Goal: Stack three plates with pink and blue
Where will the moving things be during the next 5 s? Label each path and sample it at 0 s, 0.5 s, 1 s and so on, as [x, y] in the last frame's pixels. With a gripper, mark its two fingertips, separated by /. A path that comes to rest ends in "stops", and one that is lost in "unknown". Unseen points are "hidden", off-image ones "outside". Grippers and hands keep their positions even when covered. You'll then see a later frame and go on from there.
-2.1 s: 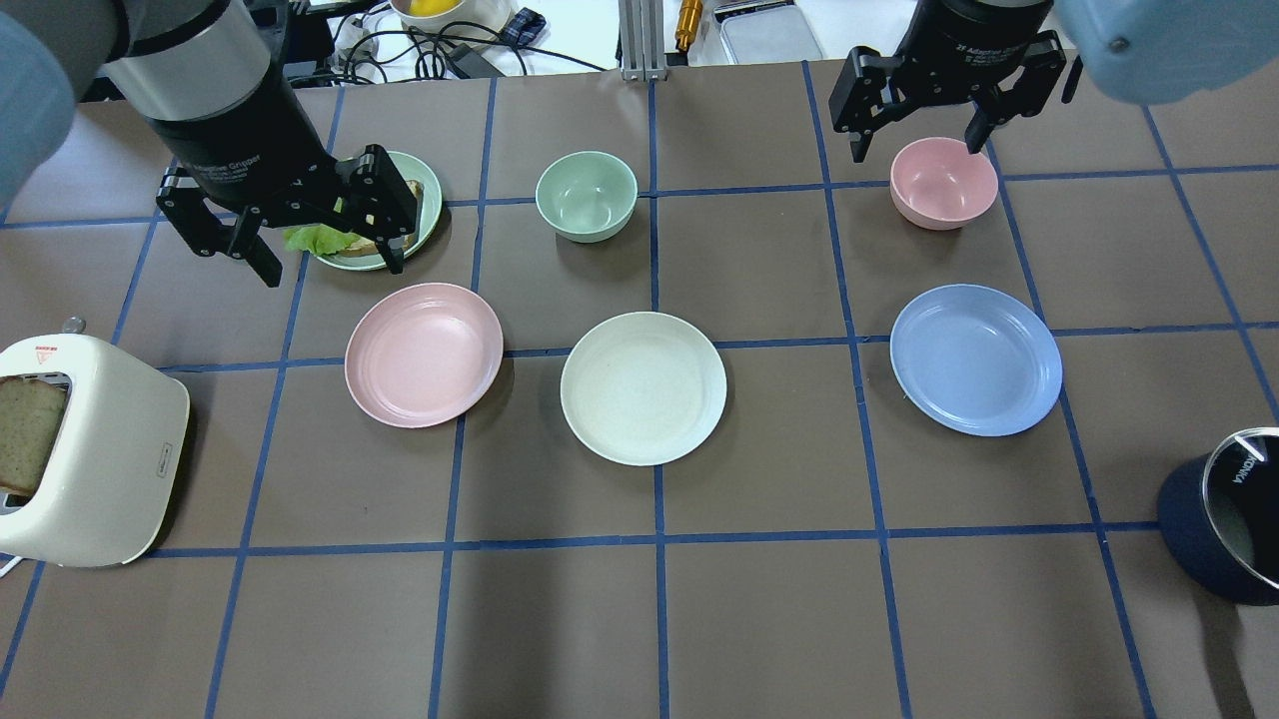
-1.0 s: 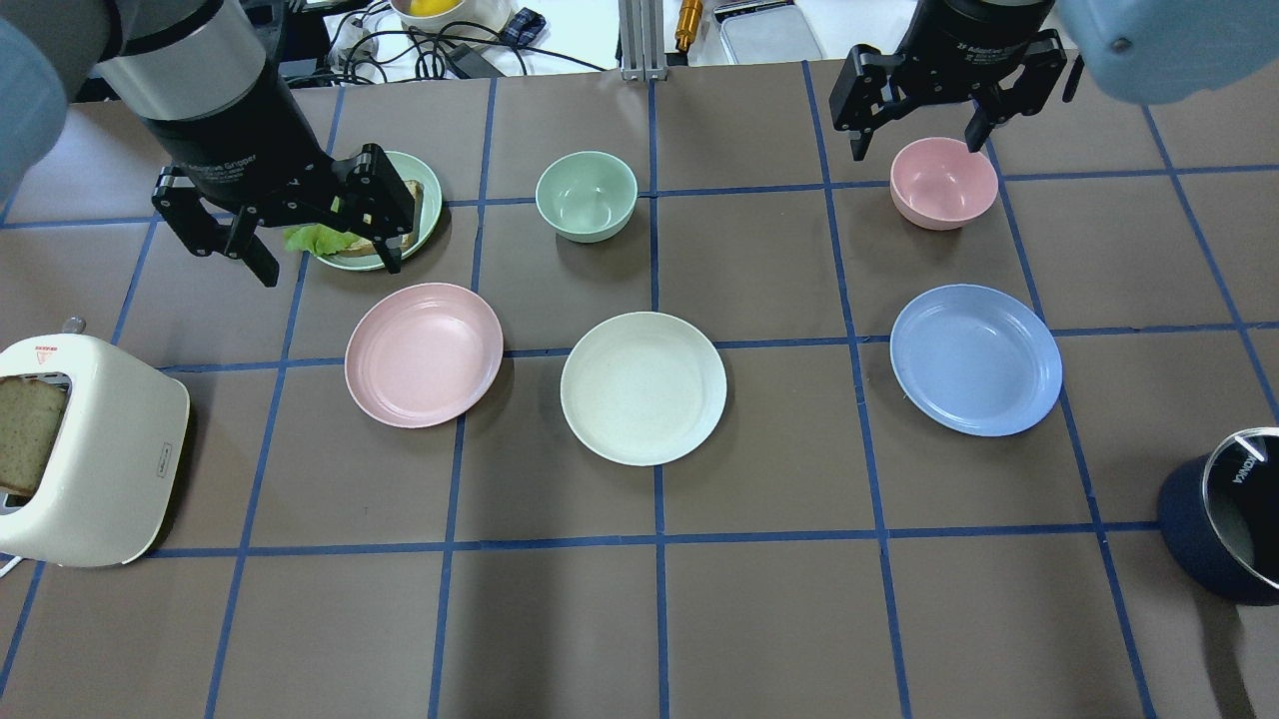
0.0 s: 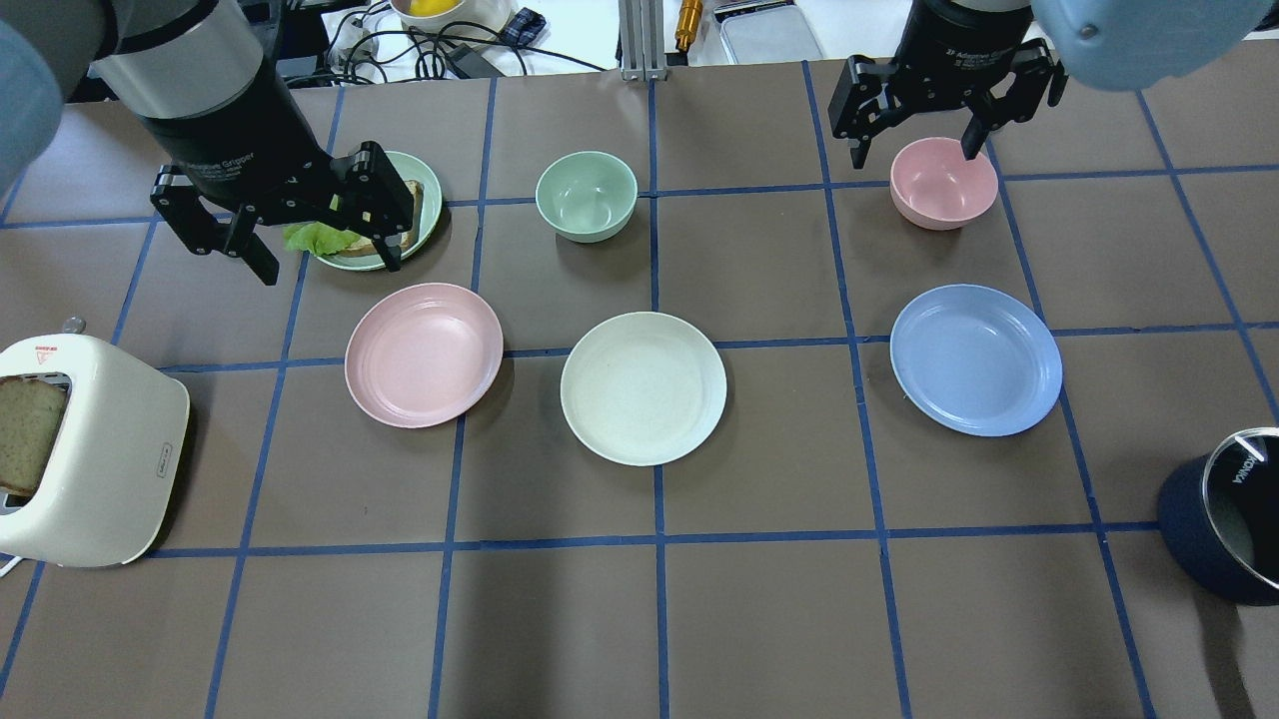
pink plate: [424, 354] [424, 354] [424, 354] [424, 354] [424, 354] [424, 353] [426, 349] [457, 335] [543, 334] [603, 350] [623, 364]
blue plate: [975, 359] [975, 359] [975, 359] [975, 359] [975, 359] [975, 359] [974, 357] [976, 349] [985, 331] [990, 318] [988, 314]
robot's left gripper: [281, 276]/[393, 263] [284, 271]/[394, 261] [329, 274]/[425, 269] [400, 314]/[477, 311] [442, 353]/[509, 351] [477, 358]/[517, 359] [497, 350]/[501, 350] [524, 326]/[527, 327] [626, 311]/[630, 311] [695, 341]/[698, 341] [704, 354]/[708, 354]
robot's right gripper: [860, 160]/[962, 153] [924, 187]/[1017, 188] [1019, 236]/[1109, 235] [1039, 285]/[1123, 286] [1025, 334]/[1100, 339] [1013, 354]/[1084, 361] [1024, 369]/[1056, 373] [1048, 352]/[1057, 353] [1065, 326]/[1070, 326] [1073, 310]/[1078, 310] [1071, 308]/[1075, 308]

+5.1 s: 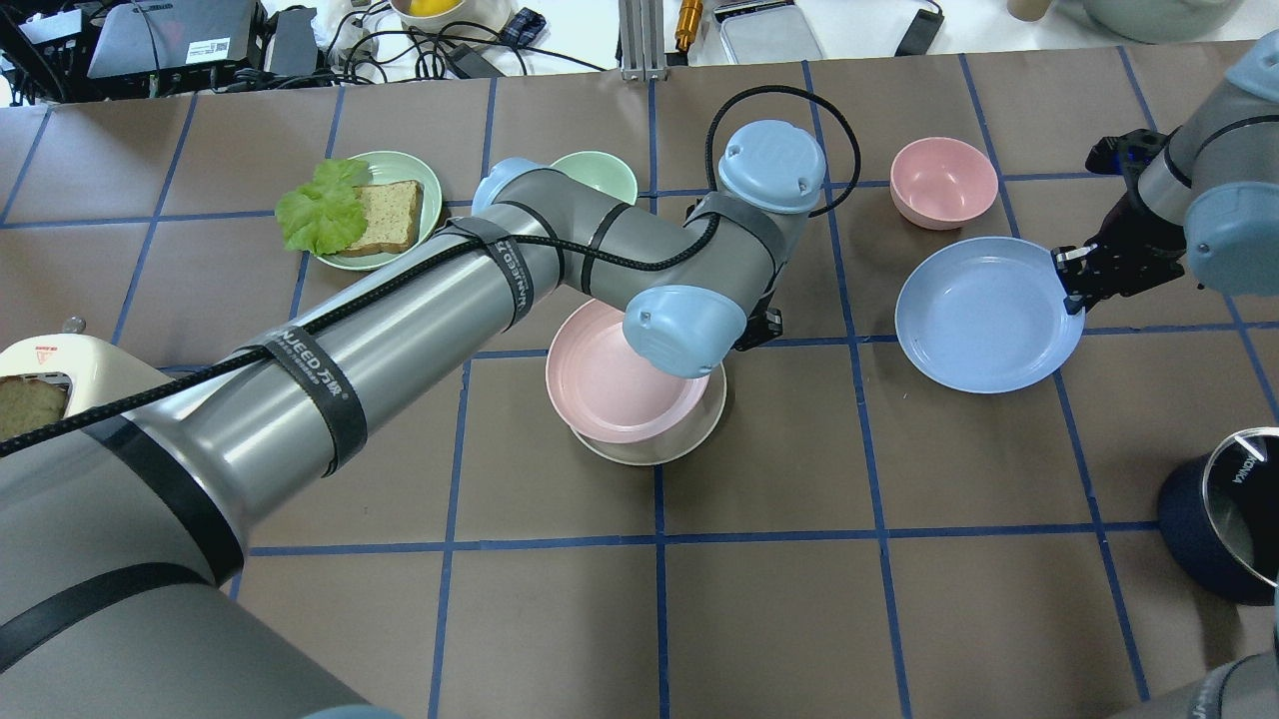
blue plate: [987, 314] [987, 314] [966, 309] [877, 302] [760, 305] [678, 332] [655, 346] [649, 354] [645, 366] [642, 378] [642, 379]
robot's left gripper: [705, 356]/[709, 356] [696, 355]/[726, 355] [624, 301]/[704, 297] [455, 244]/[551, 242] [344, 241]/[453, 238] [324, 225]/[431, 217] stops
robot's right gripper: [1070, 308]/[1075, 308] [1070, 307]/[1074, 307] [1050, 302]/[1055, 302] [962, 301]/[967, 302] [841, 312]/[845, 313] [741, 350]/[745, 351] [717, 368]/[721, 370] [716, 373]/[721, 376] [722, 321]/[781, 342] [821, 211]/[905, 229] [893, 175]/[994, 173]

